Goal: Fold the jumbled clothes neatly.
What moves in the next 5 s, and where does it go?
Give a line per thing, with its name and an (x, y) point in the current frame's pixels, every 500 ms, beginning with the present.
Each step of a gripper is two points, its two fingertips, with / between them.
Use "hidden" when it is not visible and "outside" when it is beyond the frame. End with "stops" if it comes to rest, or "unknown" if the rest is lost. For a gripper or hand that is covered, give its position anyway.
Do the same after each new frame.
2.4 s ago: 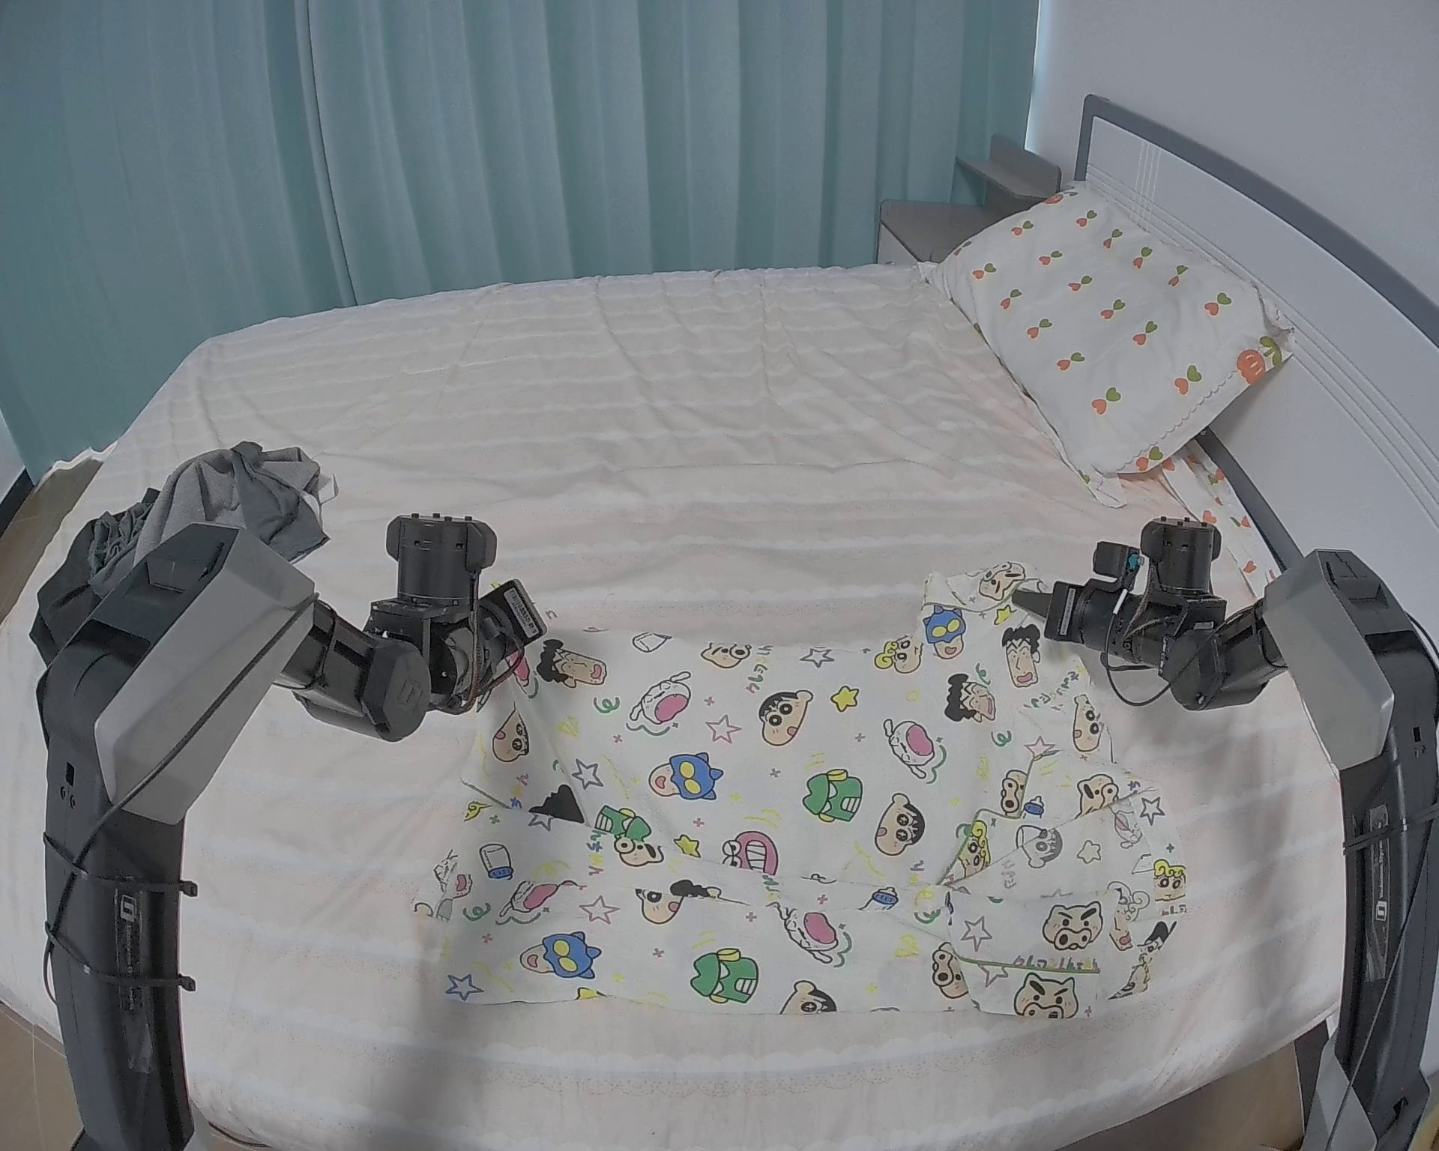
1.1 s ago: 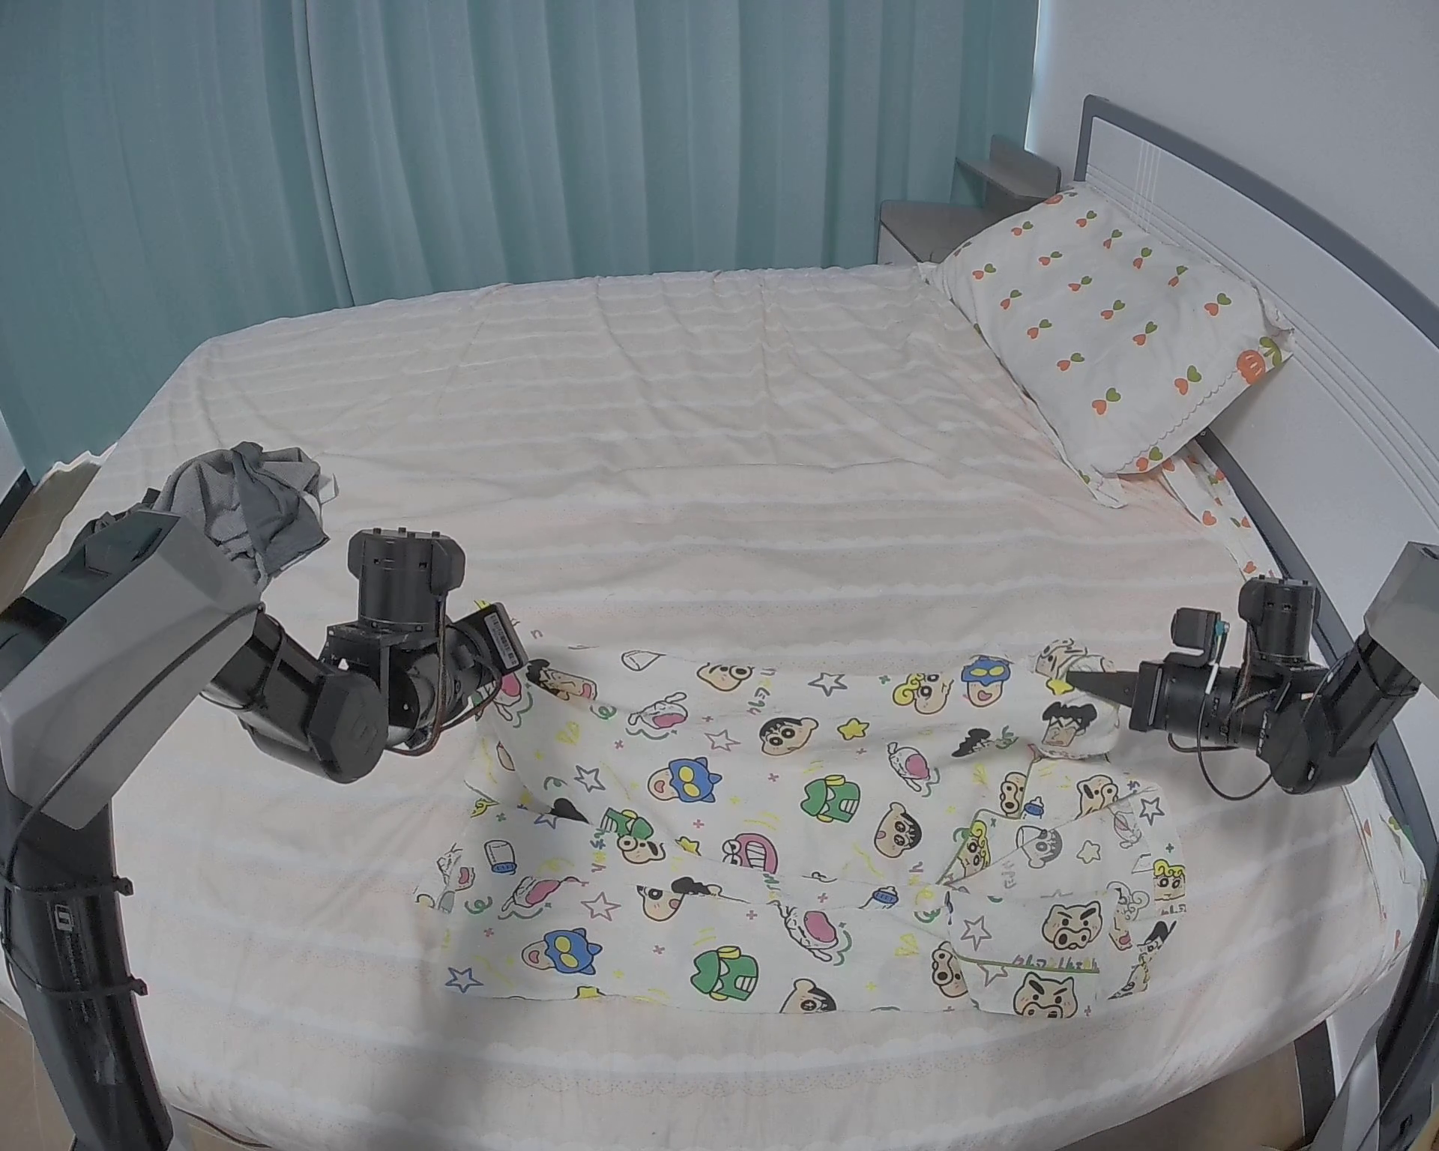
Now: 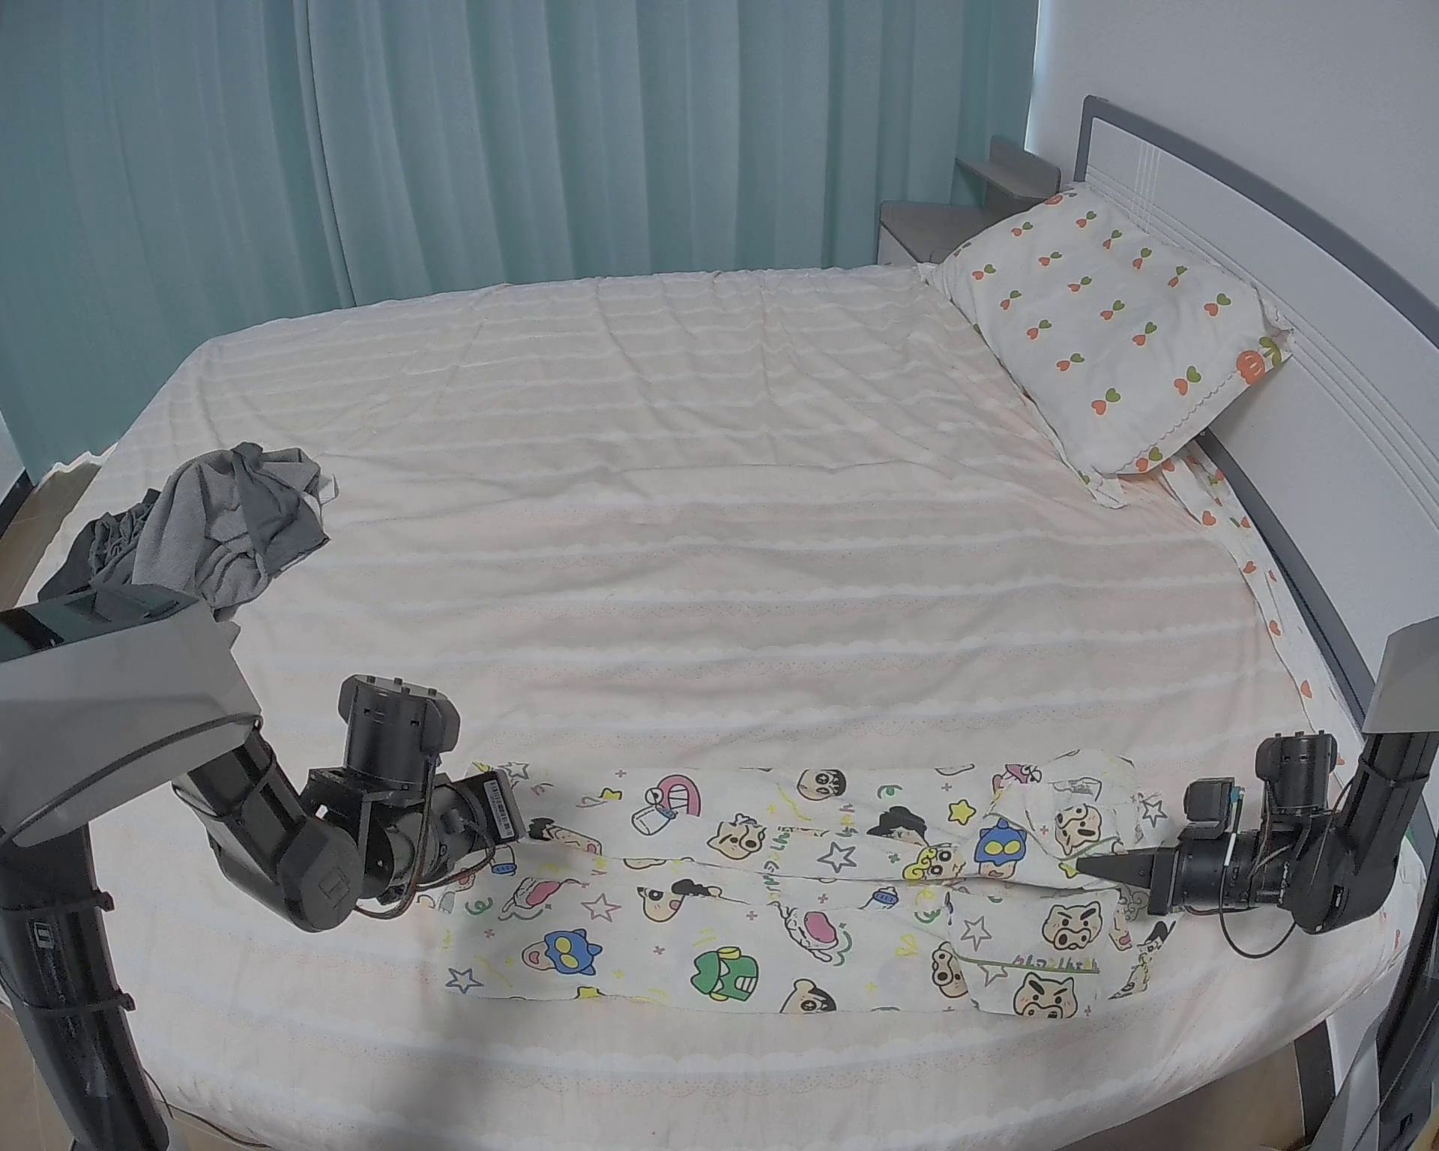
robot's left gripper: (489, 810)/(494, 809) (448, 832)/(524, 809) (414, 815)/(496, 759) (442, 865)/(513, 802) (442, 862)/(518, 814) (498, 829)/(501, 827) (449, 842)/(452, 841) (435, 824)/(439, 824) (439, 865)/(443, 865) (391, 874)/(469, 857) (390, 761)/(468, 716)
robot's right gripper: (1080, 868)/(1082, 867) (1068, 889)/(1099, 873) (1119, 848)/(1158, 830) (1145, 874)/(1170, 866) (1144, 882)/(1168, 875) (1140, 889)/(1166, 878) (1138, 894)/(1163, 882) stops

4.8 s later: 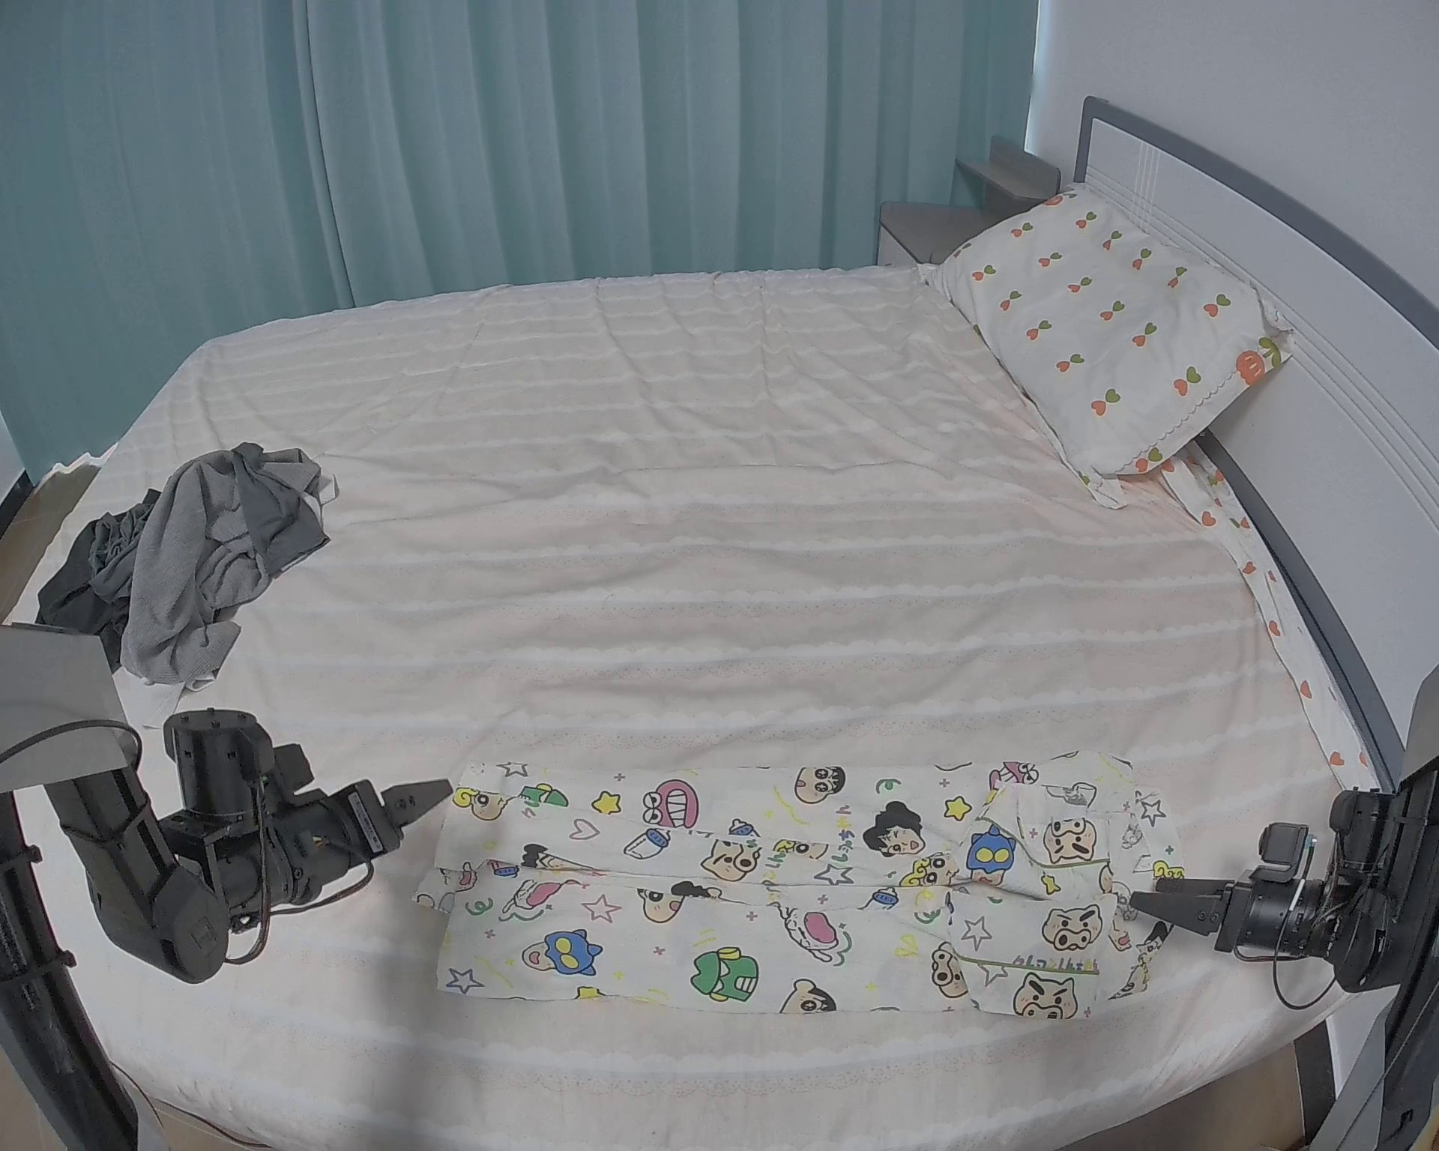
robot's left gripper: (375, 813)/(448, 777) (490, 733)/(565, 670) (511, 808)/(587, 752) (468, 810)/(540, 748) (407, 819)/(454, 737) (379, 899)/(388, 799) (374, 908)/(380, 807) stops
robot's right gripper: (1134, 899)/(1160, 887) (1133, 902)/(1159, 889) (1131, 906)/(1157, 893) (1131, 906)/(1157, 892) (1148, 855)/(1173, 849) (1097, 706)/(1126, 720) (1054, 767)/(1088, 778) (1050, 803)/(1065, 806) (1086, 787)/(1088, 787) (1093, 784)/(1101, 783) (1073, 796)/(1108, 781)

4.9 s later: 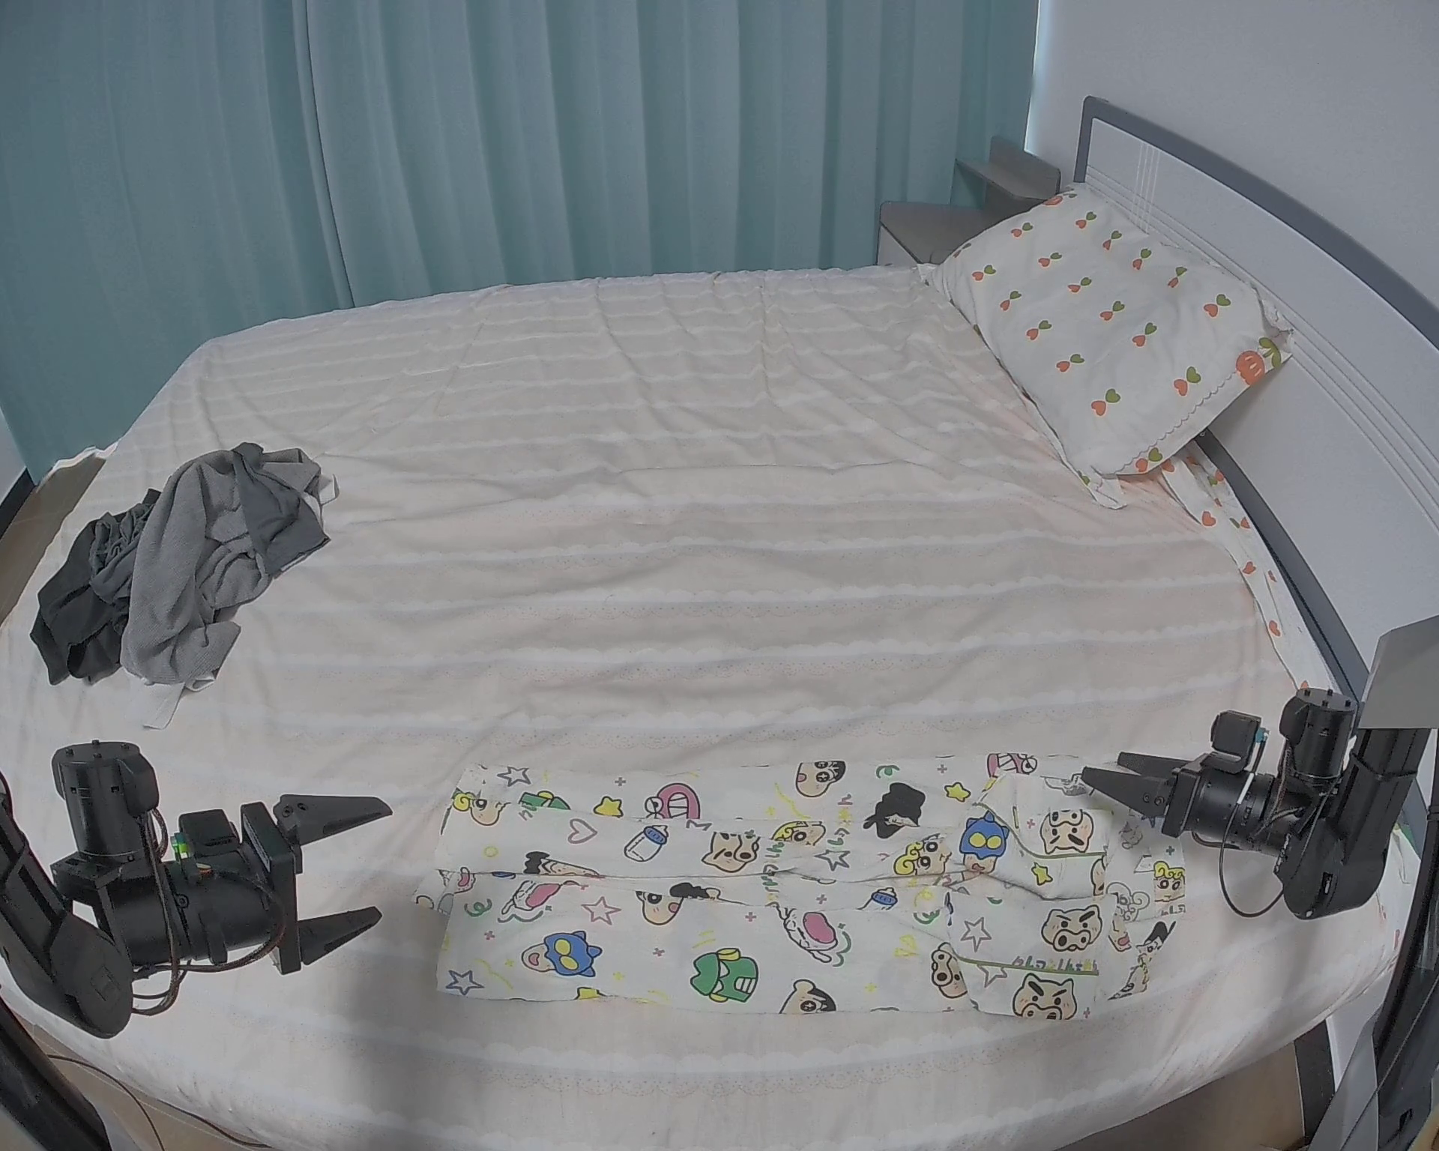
robot's left gripper: (376, 911)/(383, 810) (378, 914)/(386, 814) (380, 917)/(388, 817) (380, 918)/(389, 818) (379, 919)/(389, 820) (380, 920)/(390, 822) (380, 921)/(391, 822) (380, 920)/(390, 822) (380, 921)/(391, 823) (380, 921)/(392, 824) (389, 901)/(426, 816)
robot's right gripper: (1084, 778)/(1119, 765) (1073, 822)/(1109, 810) (1064, 856)/(1094, 839) (1086, 833)/(1087, 832) (1079, 823)/(1113, 803) (1076, 835)/(1115, 818) (1090, 827)/(1091, 826) (1108, 786)/(1110, 785) (1122, 762)/(1124, 761) (1123, 775)/(1128, 774) (1132, 711)/(1171, 722)

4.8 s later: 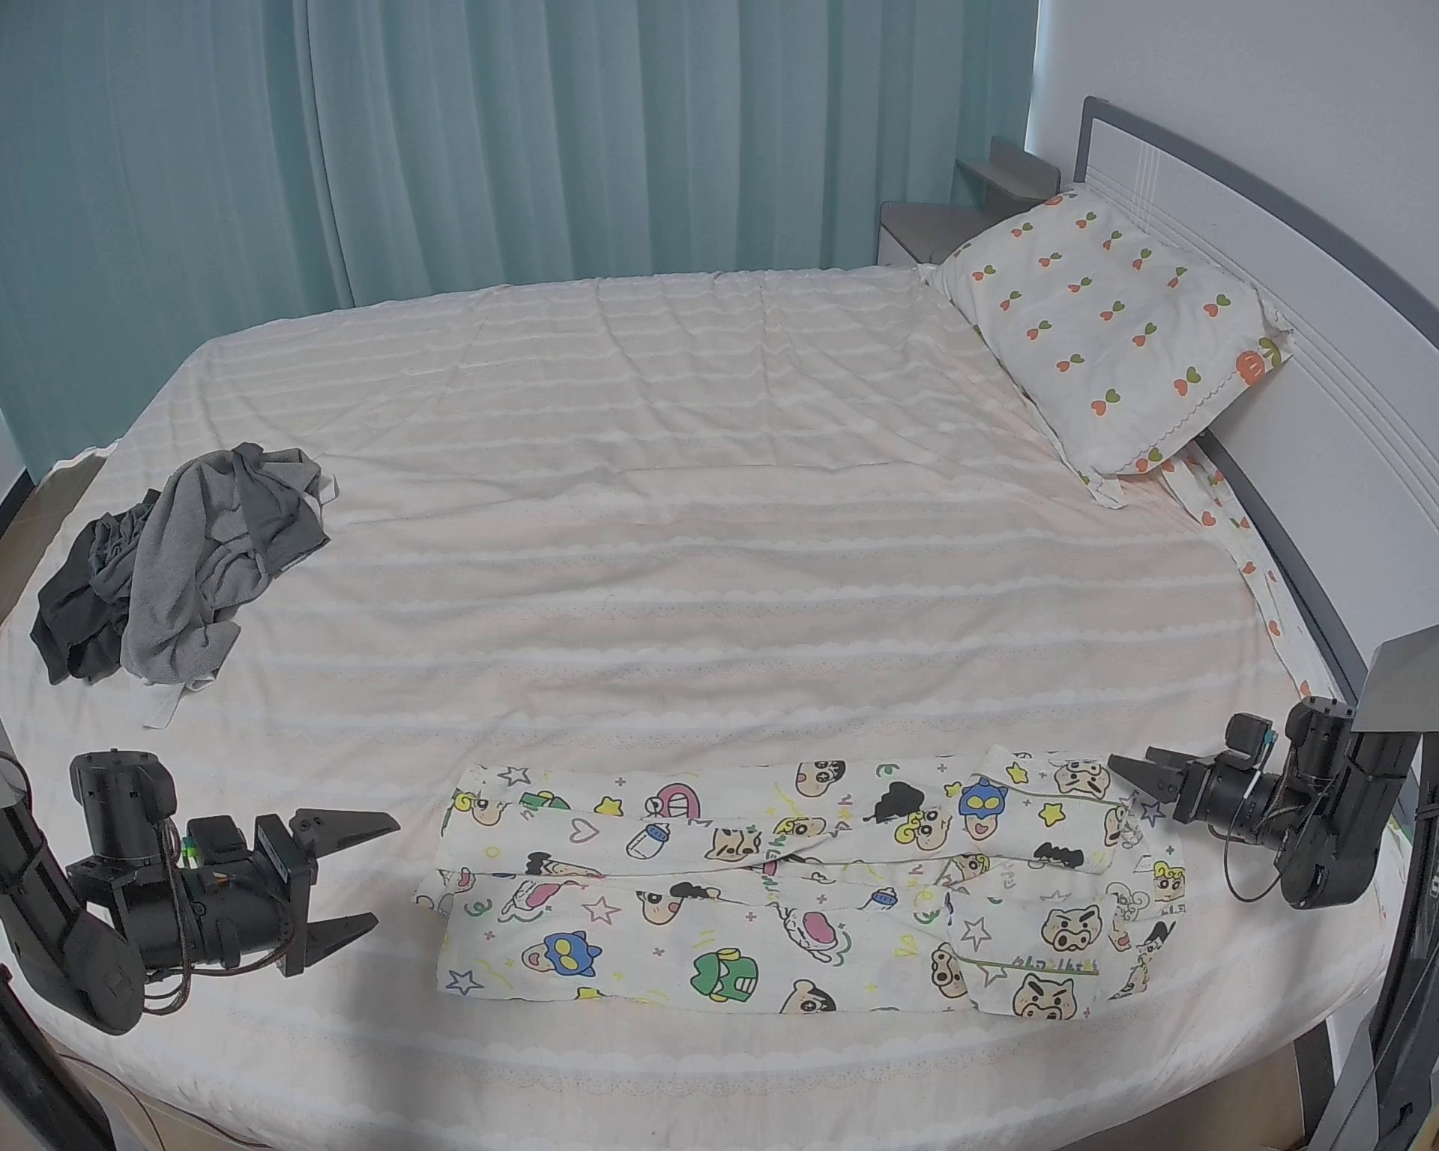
white cartoon-print shirt: (807, 881) (807, 881) (807, 881) (807, 881) (807, 881) (807, 881) (807, 881) (803, 884) (771, 892) (638, 891) (523, 889)
robot's left gripper: (374, 917)/(397, 826) (407, 881)/(471, 813) (386, 848)/(480, 821) (423, 865)/(513, 840) (461, 882)/(548, 858) (468, 879)/(556, 852) (503, 880)/(522, 874) (491, 881)/(496, 880) (417, 861)/(422, 858) (265, 818)/(269, 814) (107, 775)/(109, 769)
robot's right gripper: (1114, 752)/(1154, 748) (1159, 725)/(1187, 760) (1173, 805)/(1184, 825) (1175, 821)/(1186, 841) (1170, 828)/(1182, 844) (1166, 836)/(1179, 850) stops

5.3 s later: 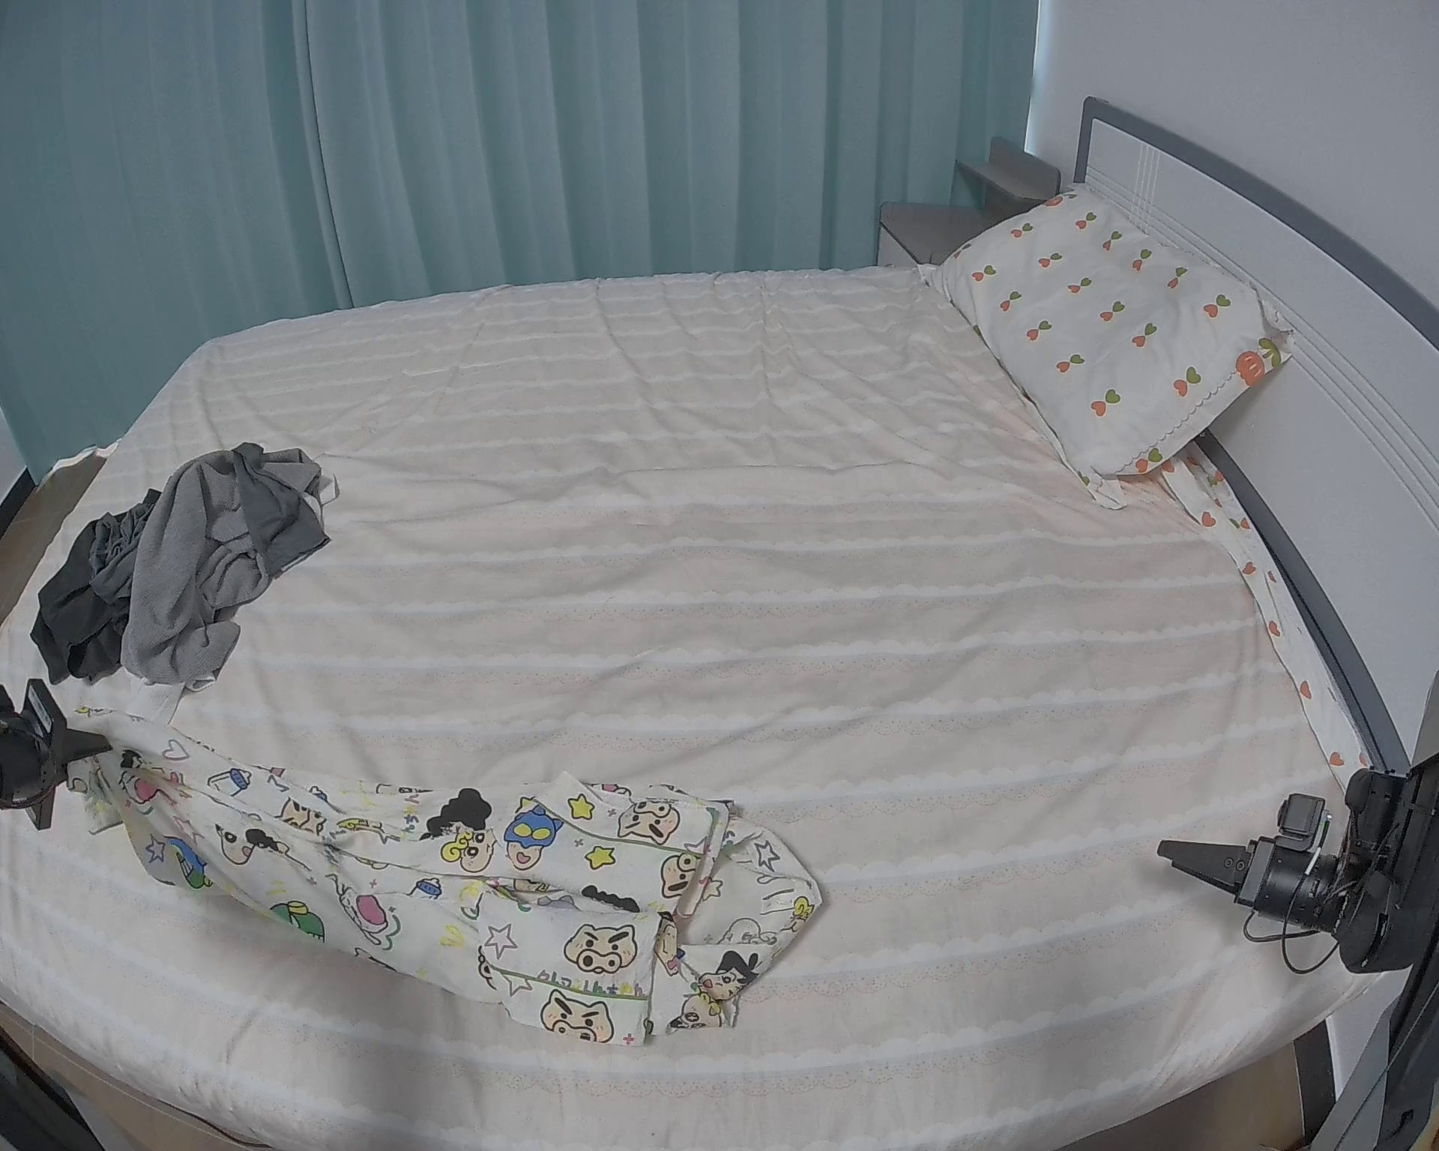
white cartoon-print shirt: (472, 888) (515, 883) (581, 885) (640, 894) (668, 904) (668, 904) (675, 860) (703, 858) (763, 866) stops
robot's left gripper: (119, 747)/(121, 741) (302, 719)/(307, 715) (664, 760)/(672, 757) (762, 830)/(799, 817) (653, 868)/(793, 821) (501, 951)/(624, 904) (473, 922)/(578, 864) (449, 910)/(545, 846) (445, 906)/(539, 840) (462, 903)/(550, 830) (463, 908)/(550, 833)
robot's right gripper: (1162, 847)/(1176, 862) (1162, 847)/(1176, 862) (1163, 844)/(1177, 859) (1162, 845)/(1176, 858) (1160, 850)/(1175, 861) (1158, 856)/(1174, 866) (1152, 867)/(1170, 873) (1126, 865)/(1147, 857) (1048, 803)/(1066, 797) (870, 788)/(917, 775) (851, 799)/(898, 784)

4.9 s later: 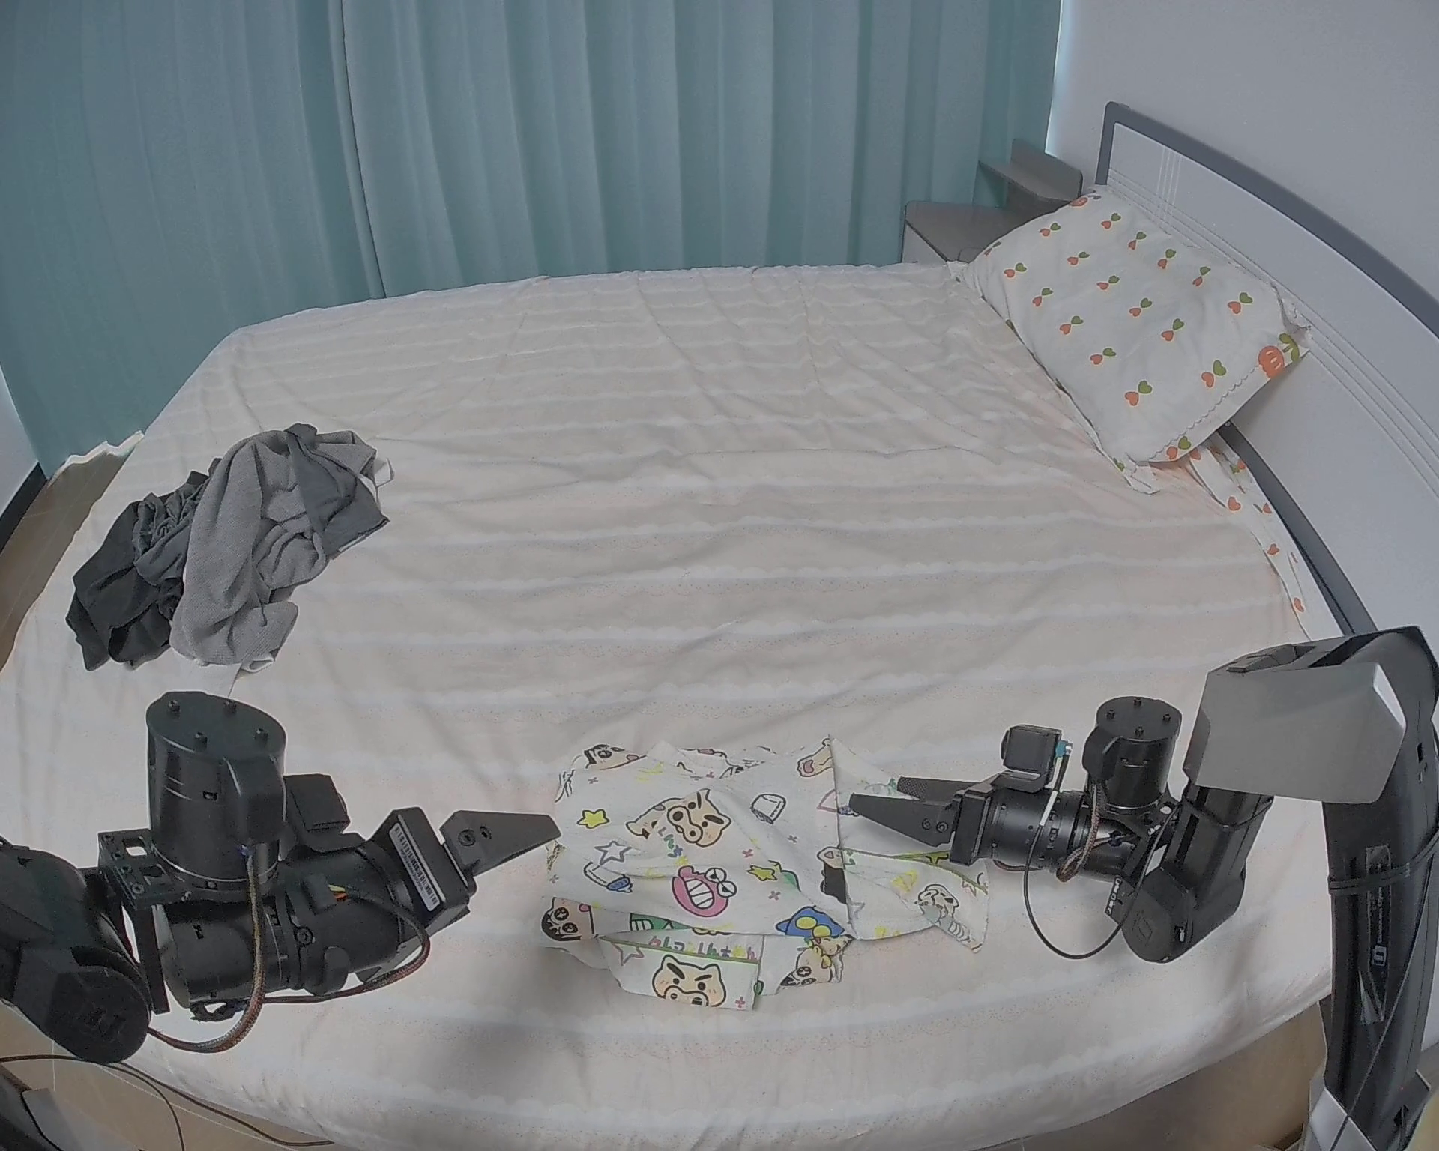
white cartoon-print shirt: (755, 870) (801, 873) (813, 879) (818, 880) (820, 878) (822, 874) (828, 868) (834, 866) (823, 870) stops
robot's right gripper: (853, 799)/(900, 785) (856, 797)/(905, 783) (904, 776)/(954, 767) (871, 864)/(922, 844) (861, 836)/(892, 825) (922, 820)/(924, 819) (981, 747)/(982, 748) (990, 749)/(991, 749) (980, 768)/(1011, 784) (949, 907)/(991, 890) (940, 884)/(983, 863)

